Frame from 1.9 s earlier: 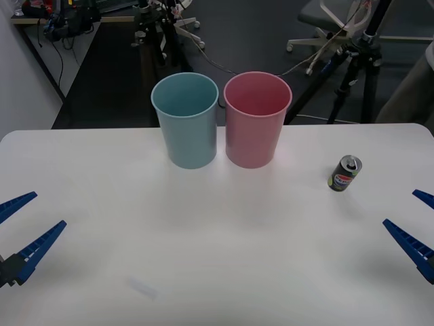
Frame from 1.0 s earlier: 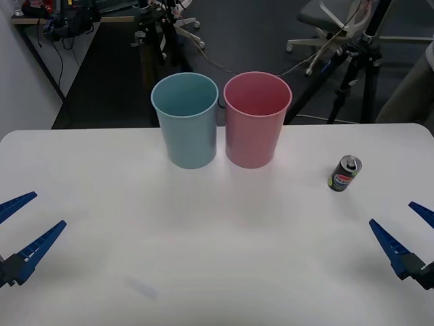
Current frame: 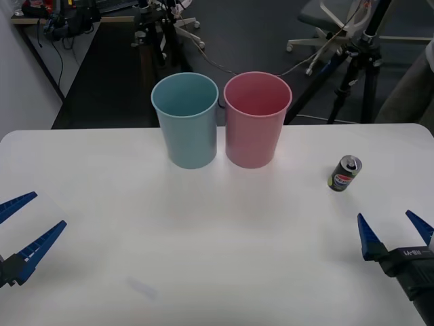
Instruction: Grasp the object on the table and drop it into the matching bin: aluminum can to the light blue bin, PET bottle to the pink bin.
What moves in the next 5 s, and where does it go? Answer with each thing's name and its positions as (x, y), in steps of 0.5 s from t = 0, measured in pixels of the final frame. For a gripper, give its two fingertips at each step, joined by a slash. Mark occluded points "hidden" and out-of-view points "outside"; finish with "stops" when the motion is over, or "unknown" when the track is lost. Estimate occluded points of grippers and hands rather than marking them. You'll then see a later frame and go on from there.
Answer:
right gripper: (359, 214)/(408, 211) (347, 205)/(392, 200) (335, 195)/(376, 189) (323, 187)/(362, 180) (318, 178)/(356, 173) (318, 172)/(355, 168) (318, 168)/(355, 165) (320, 166)/(357, 163) (323, 167)/(354, 164) (325, 168)/(351, 165) (325, 168)/(347, 166)

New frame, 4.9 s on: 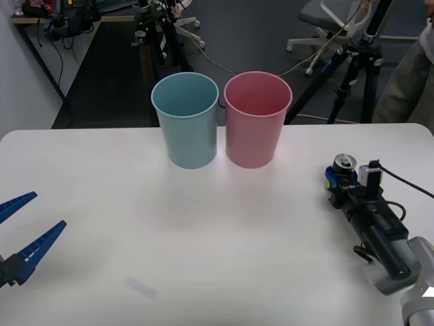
black Pepsi can: (340, 173) (326, 169) (310, 161) (287, 140) (249, 100) (213, 66) (191, 51) (182, 49) hidden hidden hidden
right gripper: (327, 168)/(349, 166) (312, 164)/(334, 161) (295, 156)/(319, 152) (270, 134)/(297, 130) (229, 96)/(260, 92) (194, 61)/(225, 57) (174, 47)/(203, 41) (167, 46)/(194, 40) (156, 46)/(194, 36) (150, 46)/(198, 32) (164, 57)/(212, 42)

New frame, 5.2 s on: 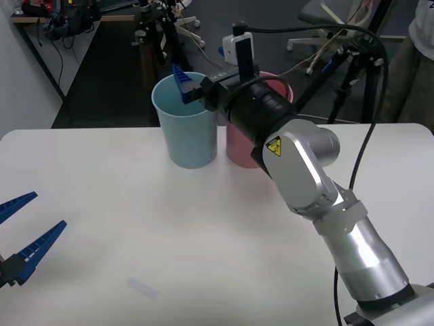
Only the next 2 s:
right gripper: (174, 65)/(220, 49) (235, 105)/(276, 79) (318, 146)/(357, 117) (366, 177)/(402, 149) (397, 202)/(431, 174)

